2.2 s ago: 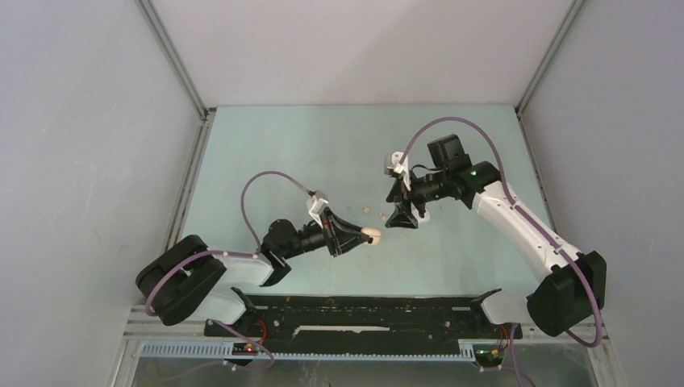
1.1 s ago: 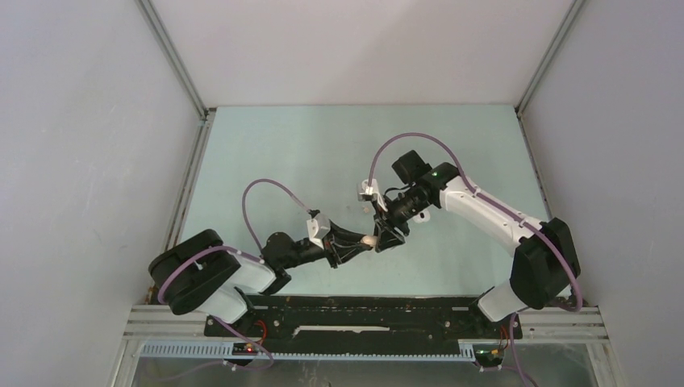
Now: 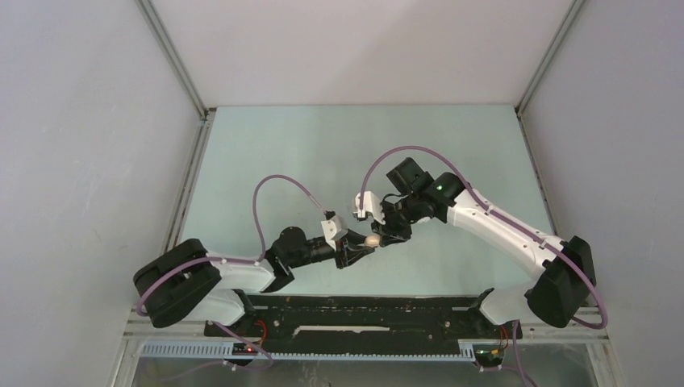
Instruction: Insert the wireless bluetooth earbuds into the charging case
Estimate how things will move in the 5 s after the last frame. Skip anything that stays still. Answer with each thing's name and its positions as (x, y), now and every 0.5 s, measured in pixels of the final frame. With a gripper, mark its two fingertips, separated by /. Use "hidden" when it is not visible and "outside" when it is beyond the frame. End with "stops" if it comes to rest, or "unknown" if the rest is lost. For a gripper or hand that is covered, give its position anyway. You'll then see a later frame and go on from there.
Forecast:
peach charging case: (372, 241) (373, 241) (372, 240) (366, 237) (351, 232) (349, 234) stops
robot's left gripper: (372, 241)/(374, 249) (374, 244)/(376, 249) (376, 246)/(377, 251) (363, 240)/(364, 245) (347, 236)/(349, 241) (349, 242)/(351, 247) stops
robot's right gripper: (381, 242)/(380, 237) (382, 245)/(381, 237) (377, 228)/(377, 219) (400, 195)/(402, 184) (375, 204)/(379, 197) (363, 201)/(371, 197) (361, 208)/(370, 205) (366, 206)/(374, 202) (363, 211)/(371, 206) (358, 218)/(364, 213) (357, 220)/(364, 214)

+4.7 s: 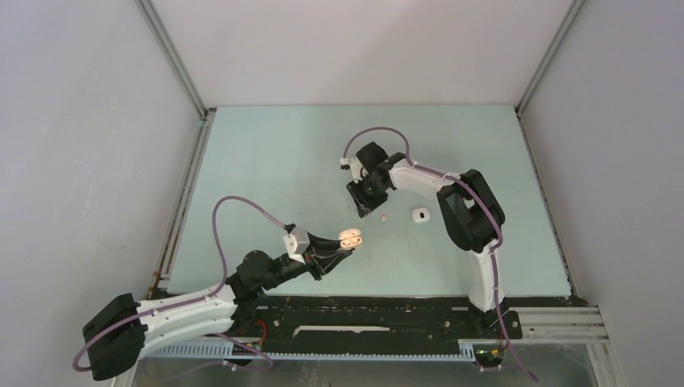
robot's left gripper: (349, 245)/(351, 250) (350, 246)/(352, 251) (350, 246)/(352, 251) (350, 246)/(352, 251) (347, 246)/(349, 250) (347, 246)/(349, 250) (346, 245)/(348, 250) (346, 246)/(349, 250) (347, 246)/(349, 251) (348, 245)/(350, 249) (359, 232)/(362, 236)
robot's right gripper: (361, 216)/(368, 211) (359, 218)/(366, 213) (368, 210)/(375, 206) (378, 199)/(382, 192) (369, 205)/(368, 196) (369, 211)/(367, 202) (367, 213)/(365, 206) (368, 212)/(366, 206) (367, 212)/(367, 209) (373, 192)/(373, 188) (379, 178)/(379, 174)

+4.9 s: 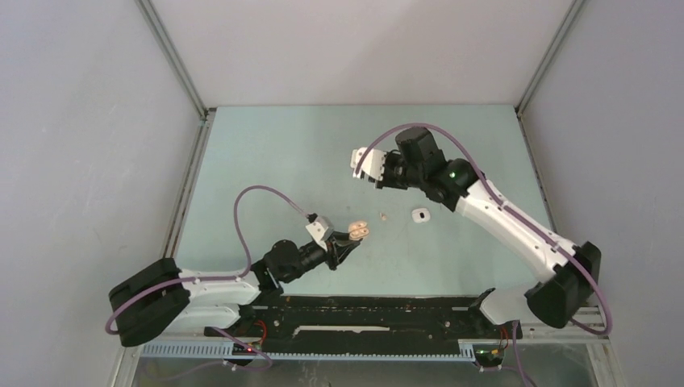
peach charging case: (358, 230) (357, 223) (356, 222) hidden (355, 218) stops
robot's left gripper: (356, 237)/(359, 241) (360, 224)/(363, 227) stops
robot's right gripper: (382, 173)/(382, 168) (380, 201)/(379, 196) (372, 205)/(372, 200) (365, 212)/(364, 207) (362, 210)/(361, 206) stops

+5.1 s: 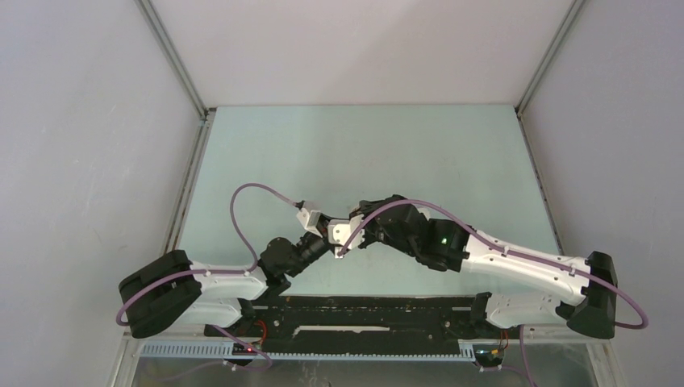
peach charging case: (358, 215) (358, 214) (359, 214) (361, 213) (364, 213) (368, 219) (374, 230) (375, 231) (375, 234) stops
robot's left gripper: (364, 222)/(367, 225) (364, 221)/(367, 224) (363, 219)/(366, 222) (363, 220)/(366, 222) (366, 223)/(368, 226) (369, 223)/(371, 226) (372, 236)/(374, 240) (372, 236)/(374, 241) (374, 239)/(376, 243) stops
robot's right gripper: (361, 207)/(360, 203) (360, 208)/(360, 204) (360, 209)/(360, 205) (361, 211)/(360, 207) (363, 221)/(361, 212) (367, 205)/(367, 195) (384, 231)/(383, 227) (385, 239)/(383, 232) (382, 238)/(381, 231) (378, 240)/(377, 232) (377, 241)/(375, 235)

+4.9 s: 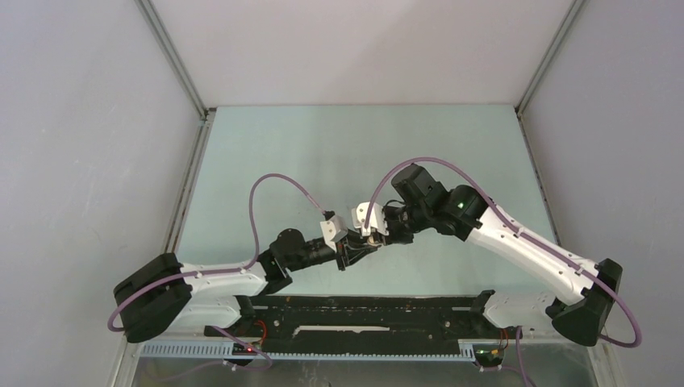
peach charging case: (374, 238) (379, 234) (369, 222) (359, 221) (360, 223) (360, 224) stops
peach earbud: (376, 241) (383, 237) (374, 225) (365, 223) (365, 225) (366, 226) stops
robot's left gripper: (375, 242)/(377, 246) (377, 243)/(379, 247) (365, 225)/(368, 230) (357, 228)/(359, 232) (358, 230)/(361, 235) stops
robot's right gripper: (377, 241)/(376, 234) (390, 214)/(390, 207) (394, 200)/(396, 195) (379, 216)/(386, 209) (376, 216)/(383, 209) (372, 222)/(378, 215) (374, 229)/(379, 224) (379, 219)/(383, 214) (382, 218)/(385, 209) (380, 222)/(383, 213) (380, 221)/(382, 214)

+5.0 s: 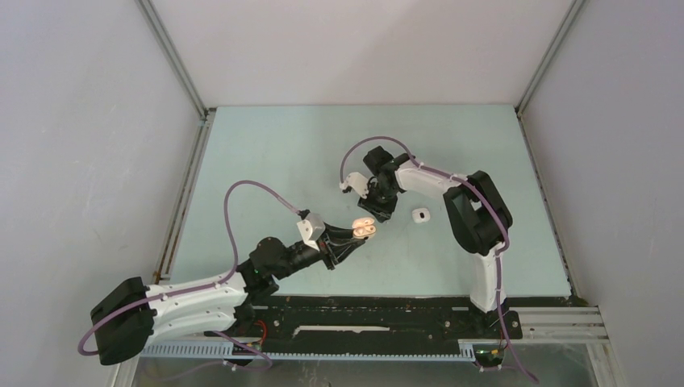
peach charging case: (363, 228) (363, 228) (363, 221) (364, 214) (367, 210) (369, 210) (369, 210) (369, 210) (368, 209) (366, 207) (364, 206)
peach earbud: (369, 230) (369, 230) (369, 224) (370, 216) (372, 212) (373, 213) hidden hidden hidden hidden hidden
robot's left gripper: (361, 235)/(364, 239) (362, 235)/(364, 239) (362, 230)/(364, 234) (366, 222)/(368, 225) (368, 217)/(370, 219) (371, 216)/(373, 218) (371, 216)/(373, 219) (370, 215)/(372, 217) stops
robot's right gripper: (380, 221)/(382, 215) (381, 219)/(382, 215) (389, 196)/(391, 192) (391, 188)/(392, 183) (373, 203)/(373, 197) (366, 206)/(366, 200) (368, 205)/(369, 199) (367, 204)/(367, 198) (369, 201)/(370, 195) (368, 203)/(369, 197) (368, 203)/(372, 188)

